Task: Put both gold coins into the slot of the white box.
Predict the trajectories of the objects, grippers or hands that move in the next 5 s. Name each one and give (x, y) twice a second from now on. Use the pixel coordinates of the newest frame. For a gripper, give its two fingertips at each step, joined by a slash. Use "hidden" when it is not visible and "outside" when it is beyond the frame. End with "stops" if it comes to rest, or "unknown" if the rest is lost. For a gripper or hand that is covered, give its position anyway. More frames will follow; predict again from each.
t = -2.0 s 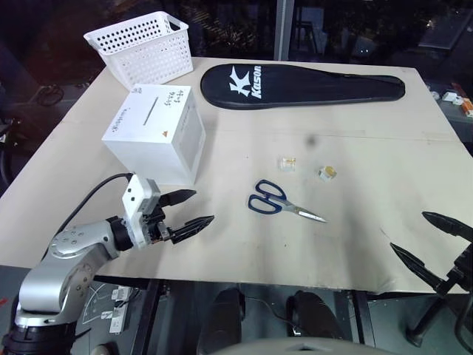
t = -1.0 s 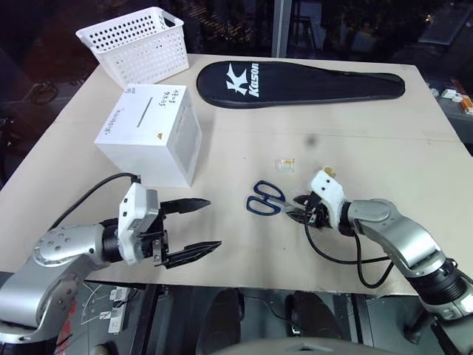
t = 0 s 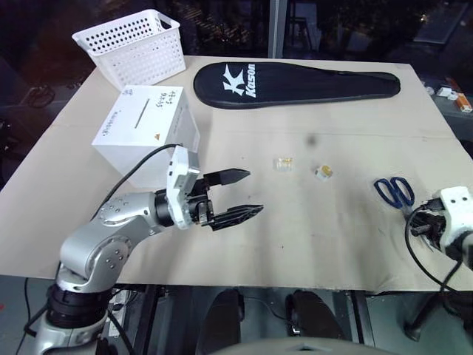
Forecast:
gold coin: (326, 170) (326, 170) (331, 170) (331, 170) (331, 170) (301, 158) (288, 156) (285, 158) (278, 152) (228, 125) (127, 78)
left gripper: (251, 173)/(264, 207) (242, 176)/(255, 210) (236, 179)/(251, 212) (236, 178)/(251, 211) (236, 172)/(251, 205) (263, 152)/(271, 169) (277, 153)/(281, 162) (280, 154)/(283, 161) (273, 151)/(276, 155) (223, 125)/(226, 129) (126, 78)/(129, 81)
right gripper: (414, 215)/(411, 221) (360, 173)/(343, 187) (332, 167)/(321, 174) (332, 168)/(326, 173) (333, 169)/(330, 172) (304, 155)/(301, 160) (292, 152)/(288, 158) (288, 154)/(285, 159) (286, 151)/(280, 165) (288, 135)/(275, 168) (296, 104)/(282, 151)

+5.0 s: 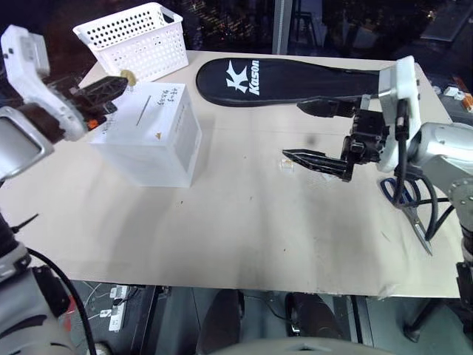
gold coin: (127, 78) (138, 101) (133, 109) (135, 111) hidden hidden hidden hidden hidden hidden hidden
gold coin: (288, 161) hidden hidden (288, 161) (288, 160) (287, 159) (287, 159) (287, 159) (287, 159) (266, 149) (260, 150)
left gripper: (126, 78)/(129, 81) (137, 99)/(139, 102) (136, 109)/(138, 112) (138, 110)/(141, 113) (170, 128)/(179, 140) (208, 156)/(226, 180) (207, 159)/(226, 185) (208, 158)/(228, 183) (209, 157)/(229, 180) (236, 147)/(245, 156) (250, 142)/(255, 149)
right gripper: (296, 104)/(282, 151) (289, 111)/(275, 160) (290, 110)/(275, 160) (290, 100)/(274, 151) (291, 121)/(276, 156) (291, 153)/(280, 167) (292, 155)/(282, 169) (292, 155)/(282, 166) (290, 158)/(288, 161) (271, 147)/(266, 154) (264, 148)/(259, 155)

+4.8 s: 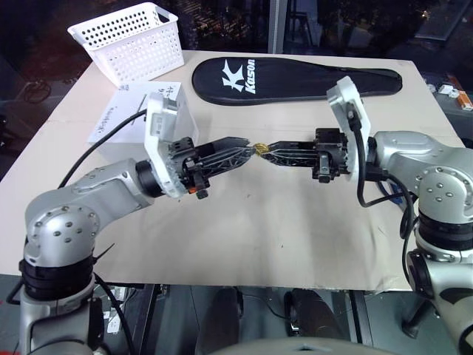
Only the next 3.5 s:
gold coin: (261, 149) (258, 150) (254, 150) (172, 106) (128, 91) (136, 107) hidden hidden
left gripper: (249, 141)/(255, 149) (251, 144)/(255, 149) (248, 146)/(251, 150) (167, 103)/(170, 107) (125, 88)/(127, 92) (135, 105)/(137, 108) (150, 71)/(154, 75) (215, 139)/(232, 159)
right gripper: (265, 147)/(261, 155) (262, 149)/(257, 156) (258, 149)/(253, 157) (276, 109)/(266, 146) (289, 88)/(275, 140) (292, 92)/(276, 143) (291, 95)/(276, 147) (363, 163)/(342, 195)

